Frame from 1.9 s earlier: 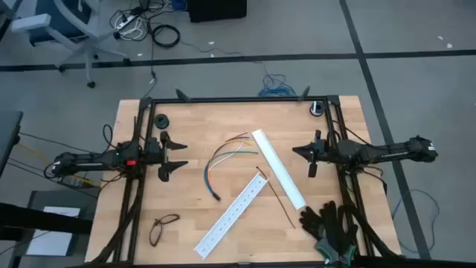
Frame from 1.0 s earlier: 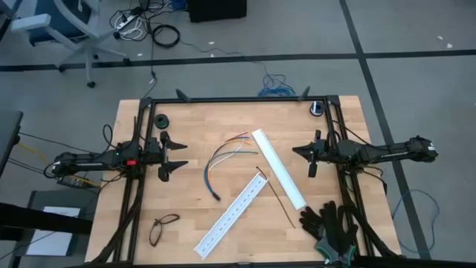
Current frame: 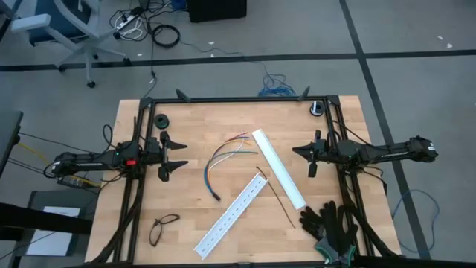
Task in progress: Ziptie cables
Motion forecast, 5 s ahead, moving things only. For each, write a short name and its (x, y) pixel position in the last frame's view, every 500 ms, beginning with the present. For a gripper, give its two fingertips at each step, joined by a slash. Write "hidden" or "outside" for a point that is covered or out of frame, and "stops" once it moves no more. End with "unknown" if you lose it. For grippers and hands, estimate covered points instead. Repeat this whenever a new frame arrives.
robot's right gripper: (293, 149)/(293, 149) (293, 149)/(293, 149) (293, 149)/(293, 149) (293, 149)/(293, 149) (293, 149)/(293, 149) (293, 149)/(293, 149) (293, 149)/(293, 149) (293, 149)/(293, 149) (293, 149)/(293, 149) (293, 147)/(293, 147) (276, 143)/(276, 143)

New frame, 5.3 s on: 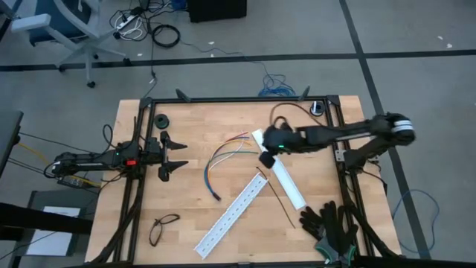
white perforated cable duct: (231, 216) (231, 216) (231, 216) (231, 216) (227, 218) (220, 218) (222, 214) stops
robot's left gripper: (188, 148)/(188, 161) (188, 148)/(188, 161) (188, 148)/(188, 161) (188, 148)/(188, 161) (187, 147)/(187, 161) (187, 147)/(187, 160) (187, 147)/(187, 160) (184, 141)/(184, 154) (193, 141)/(196, 152) (202, 145)/(205, 156) (216, 154)/(218, 167)
robot's right gripper: (262, 145)/(262, 144) (249, 157)/(251, 154) (260, 167)/(263, 164) (264, 178)/(266, 175) (245, 185)/(245, 184) (224, 161)/(225, 161) (239, 154)/(239, 154) (273, 167)/(273, 167) (266, 171)/(266, 171) (261, 172)/(261, 172) (260, 175)/(262, 173)

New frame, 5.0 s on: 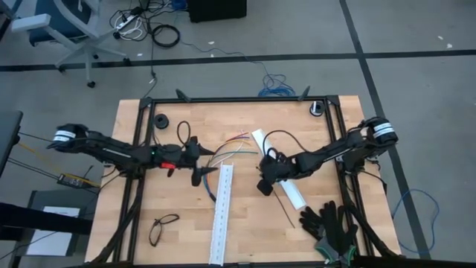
black zip tie: (277, 197) (276, 197) (278, 185) (264, 170) (263, 171) (263, 172) (262, 173) (261, 167) stops
robot's left gripper: (216, 154)/(218, 167) (217, 155)/(219, 168) (217, 155)/(219, 167) (225, 148)/(228, 159) (228, 145)/(230, 155) (227, 146)/(230, 157) (215, 145)/(217, 155) (213, 146)/(216, 156) (214, 149)/(216, 159) (217, 156)/(217, 167) (228, 154)/(228, 168)
robot's right gripper: (260, 175)/(262, 173) (262, 175)/(262, 174) (257, 165)/(257, 165) (247, 148)/(247, 148) (245, 150)/(245, 150) (244, 159)/(246, 156) (245, 159)/(247, 155) (244, 159)/(246, 157) (241, 155)/(241, 155) (244, 151)/(244, 151) (242, 162)/(242, 162)

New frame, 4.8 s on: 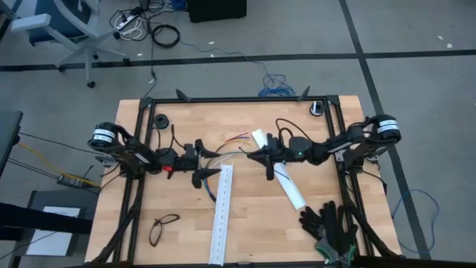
black zip tie: (263, 165) (258, 167) (252, 169) stops
robot's left gripper: (222, 156)/(221, 169) (234, 155)/(232, 171) (240, 155)/(237, 171) (243, 162)/(241, 171) (243, 163)/(241, 168) (242, 165)/(242, 167) stops
robot's right gripper: (247, 157)/(247, 157) (241, 163)/(241, 163) stops

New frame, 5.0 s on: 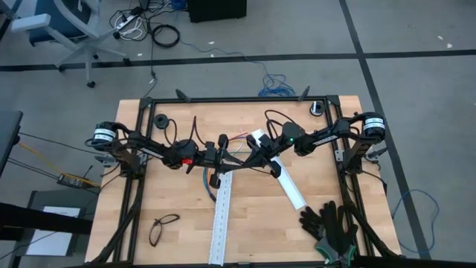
black zip tie: (252, 169) (252, 169) (253, 170) (254, 170) (254, 168) (255, 166) (254, 167) (253, 155) (252, 149) stops
robot's left gripper: (243, 162)/(243, 165) (243, 162)/(243, 164) (243, 165)/(242, 167) (242, 169)/(242, 169) (243, 167)/(243, 167) (244, 165)/(244, 165) (236, 159)/(236, 159) (232, 141)/(232, 141) (232, 134)/(232, 134) (230, 129)/(230, 129) (232, 128)/(232, 128)
robot's right gripper: (243, 166)/(243, 166) (243, 167)/(243, 167) (244, 168)/(244, 168) (244, 169)/(244, 169) (242, 167)/(241, 166) (243, 167)/(241, 164) (240, 159)/(239, 157) (238, 136)/(239, 133) (238, 139)/(239, 137) (238, 132)/(239, 129) (236, 133)/(237, 131)

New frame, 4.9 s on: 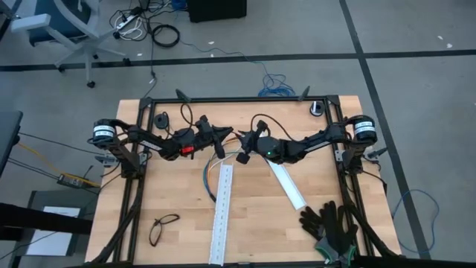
black zip tie: (251, 147) (251, 146) (248, 147) (246, 147) (247, 142) (246, 151) (249, 155) (250, 159) (250, 160) stops
robot's left gripper: (232, 128)/(232, 128) (232, 128)/(232, 128) (232, 127)/(232, 127) (234, 133)/(236, 136) (225, 133)/(227, 141) (230, 143)/(229, 151) (234, 143)/(232, 152) (234, 145)/(232, 154) (233, 147)/(232, 153) (240, 152)/(238, 157) (239, 153)/(236, 158)
robot's right gripper: (236, 134)/(237, 131) (235, 132)/(236, 129) (233, 134)/(233, 134) (232, 134)/(232, 134) (240, 136)/(240, 136) (241, 150)/(241, 150) (243, 157)/(243, 157) (243, 157)/(243, 157) (242, 158)/(242, 158) (242, 159)/(242, 159) (244, 161)/(244, 161)

